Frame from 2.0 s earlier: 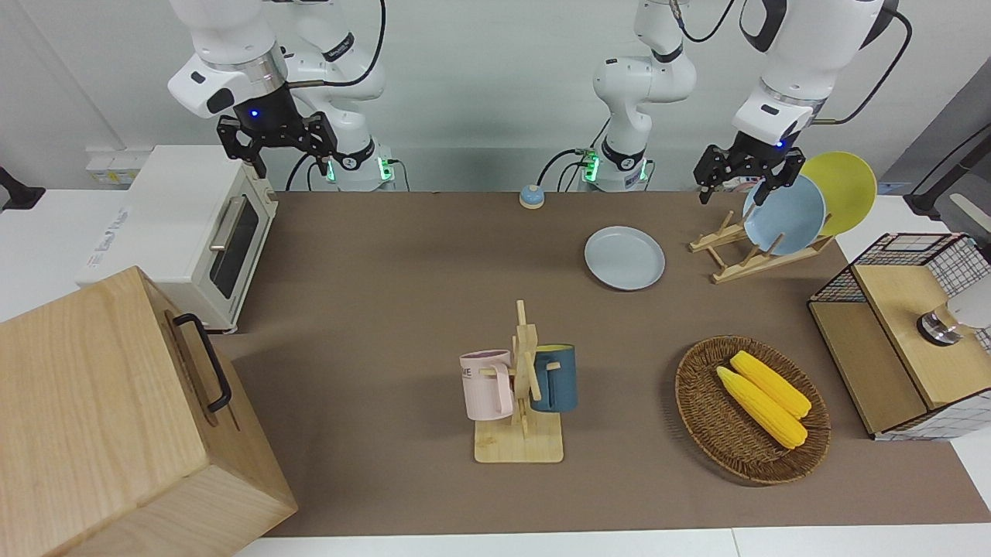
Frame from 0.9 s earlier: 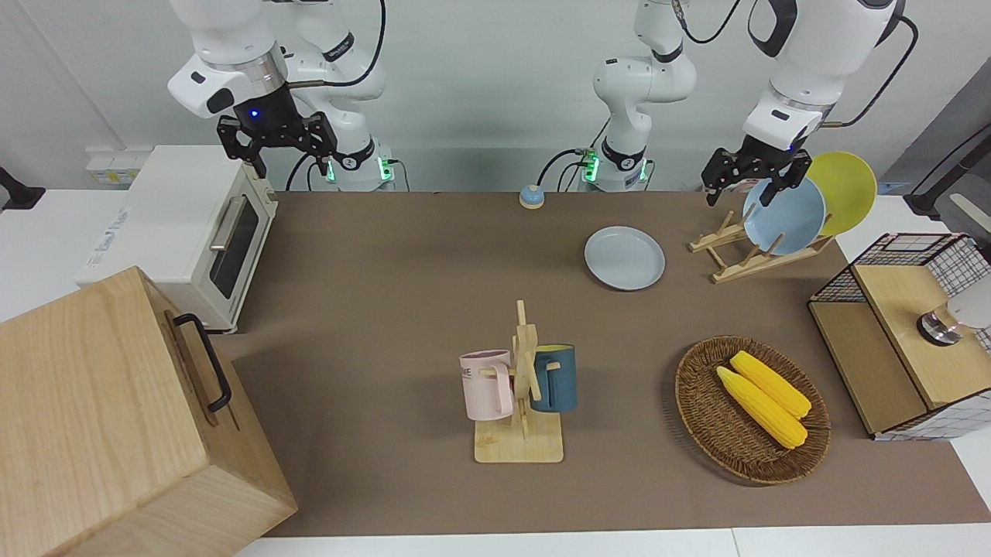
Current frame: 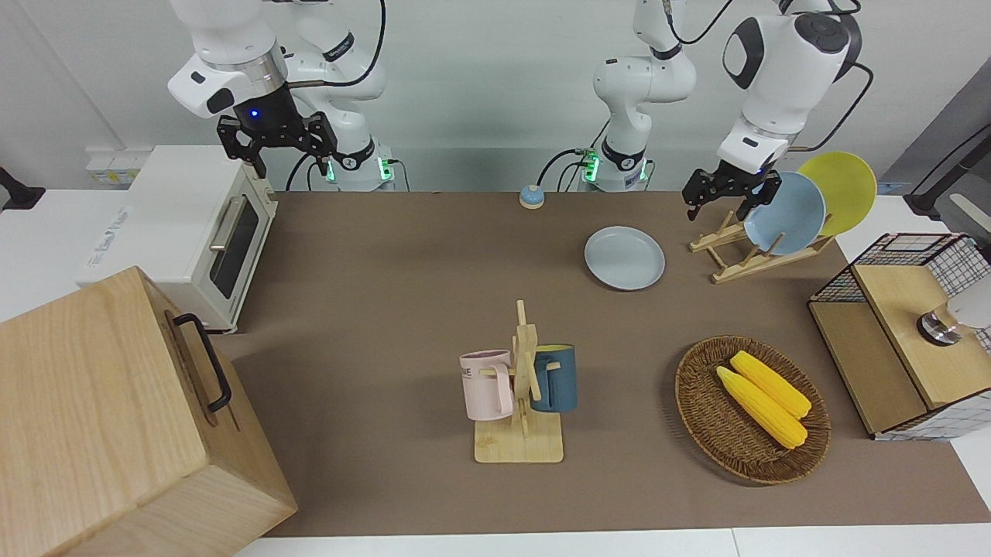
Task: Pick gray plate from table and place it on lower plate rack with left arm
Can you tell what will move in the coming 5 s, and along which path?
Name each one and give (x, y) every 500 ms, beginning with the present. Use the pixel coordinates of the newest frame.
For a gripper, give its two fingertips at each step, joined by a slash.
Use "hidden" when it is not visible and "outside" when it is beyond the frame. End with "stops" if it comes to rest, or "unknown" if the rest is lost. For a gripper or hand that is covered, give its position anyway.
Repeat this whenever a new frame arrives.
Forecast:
robot's left gripper: (693, 217)/(738, 217) (676, 228)/(718, 228) (662, 236)/(702, 236) (654, 243)/(692, 243) (648, 250)/(685, 250) (642, 262)/(678, 262) (640, 267)/(670, 268) (650, 270)/(655, 270) (651, 263)/(656, 263) (660, 245)/(665, 246) (667, 235)/(672, 235)

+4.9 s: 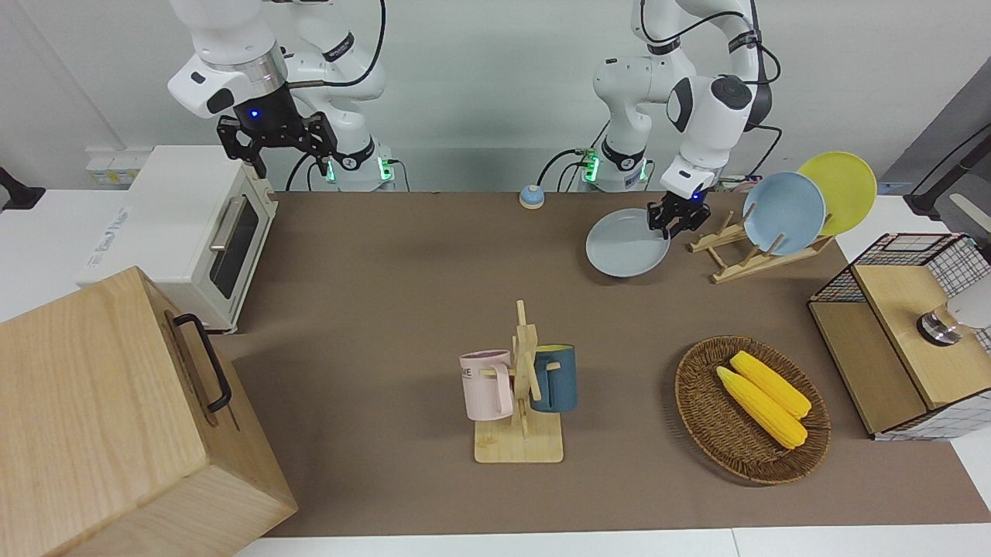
gray plate: (627, 243) (639, 228) (669, 207) (697, 196) (729, 192) (743, 192) (757, 192) (753, 202) (745, 217) (746, 223) (746, 229)
robot's left gripper: (664, 237)/(670, 238) (677, 223)/(682, 223) (709, 198)/(715, 198) (740, 182)/(746, 181) (769, 173)/(776, 171) (782, 165)/(788, 161) (791, 162)/(797, 158) (783, 168)/(788, 164) (769, 182)/(773, 177) (771, 189)/(775, 184) (767, 194)/(771, 189)

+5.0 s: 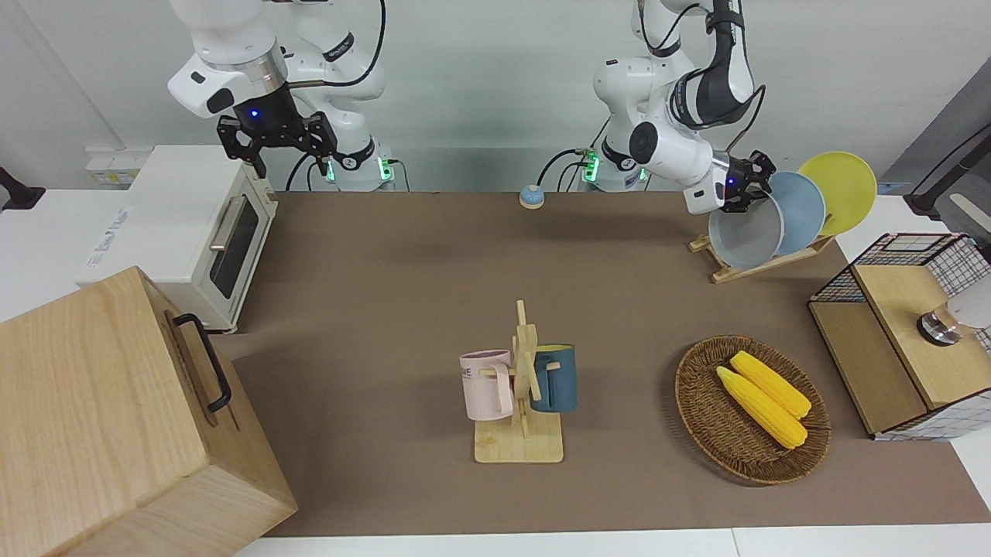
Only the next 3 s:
robot's left gripper: (767, 194)/(771, 189) (761, 203)/(764, 198) (753, 212)/(769, 189) (749, 218)/(776, 182) (744, 212)/(780, 178) (727, 190)/(770, 164) (703, 169)/(751, 159)

